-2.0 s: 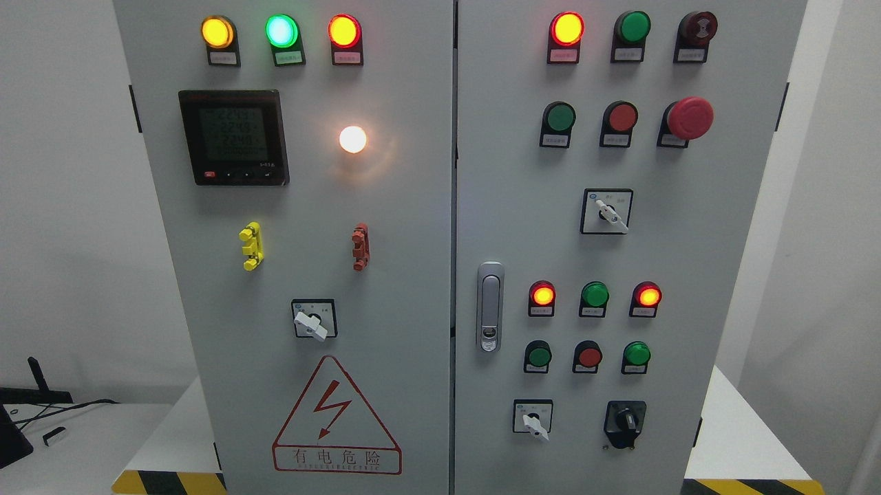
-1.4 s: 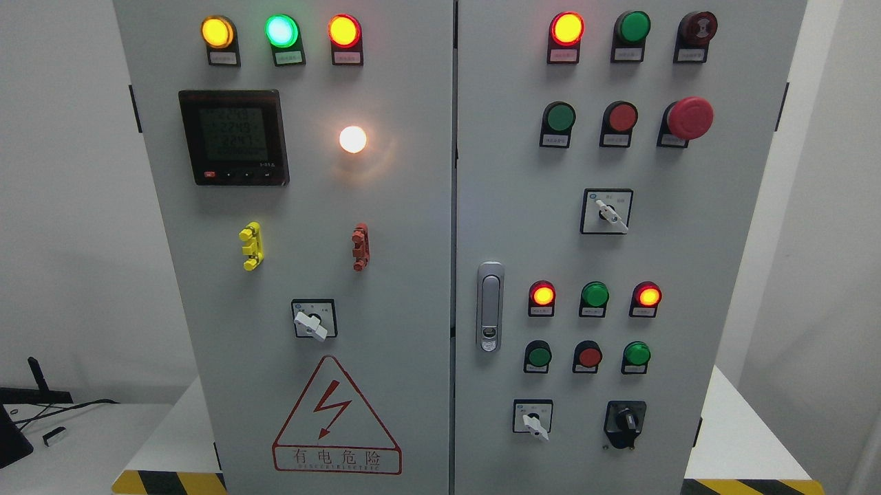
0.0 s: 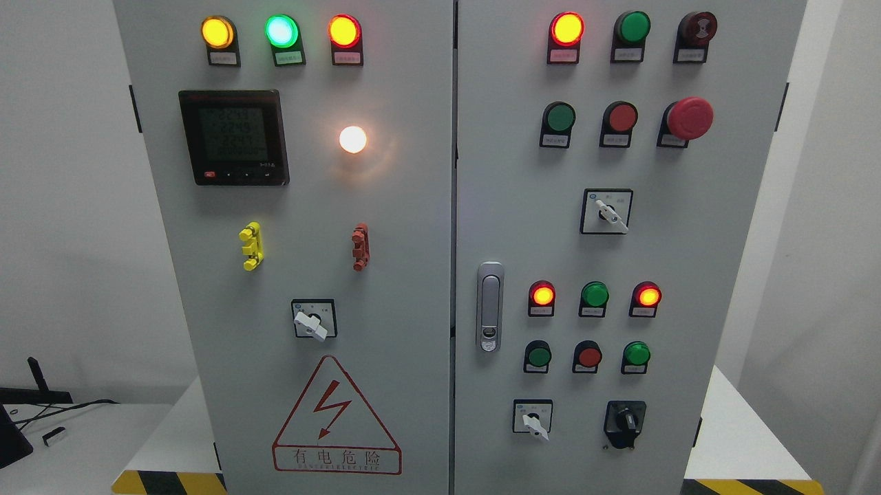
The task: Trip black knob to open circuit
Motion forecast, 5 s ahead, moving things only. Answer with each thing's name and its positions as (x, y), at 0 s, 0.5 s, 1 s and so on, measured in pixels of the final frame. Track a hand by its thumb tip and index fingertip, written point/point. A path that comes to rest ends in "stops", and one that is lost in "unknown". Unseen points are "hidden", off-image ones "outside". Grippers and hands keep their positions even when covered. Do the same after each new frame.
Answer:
grey robot hand: outside outside outside outside outside outside outside outside outside (673, 490)/(686, 487) (662, 472)/(674, 469)

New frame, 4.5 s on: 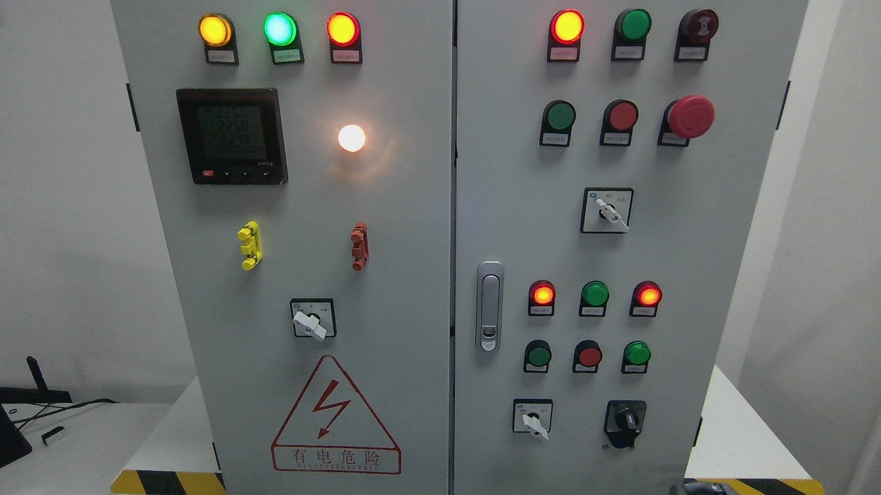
black rotary knob: (628, 425) (628, 425) (628, 425) (628, 425) (628, 425) (625, 424) (621, 423) (617, 422) (613, 422) stops
grey robot hand: (673, 490)/(686, 487) (662, 472)/(674, 469) (651, 454)/(662, 451) (639, 448)/(648, 445) (631, 447)/(640, 444) (624, 447)/(634, 442) (617, 446)/(628, 440) (611, 446)/(622, 439) (603, 444)/(616, 438) (595, 441)/(613, 435) (593, 442)/(610, 435)

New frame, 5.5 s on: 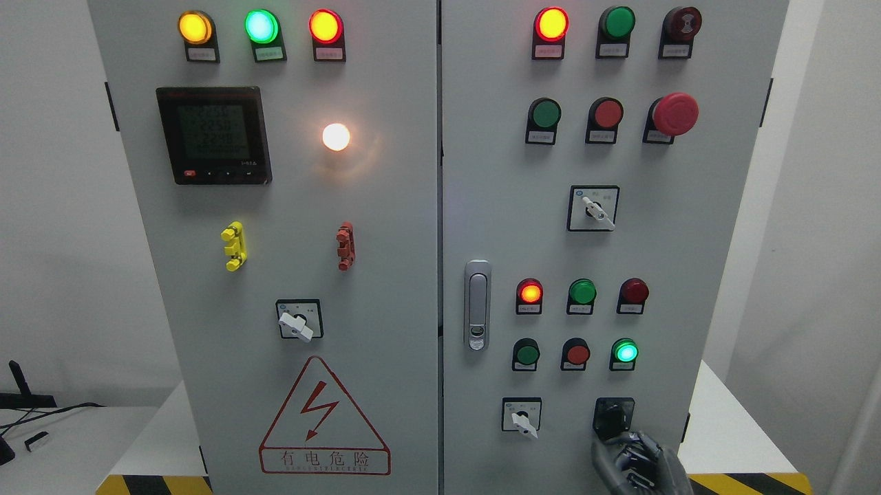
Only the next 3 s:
grey robot hand: (597, 443)/(617, 436) (610, 443)/(621, 436) (619, 450)/(629, 442) (628, 466)/(637, 459) outside outside outside

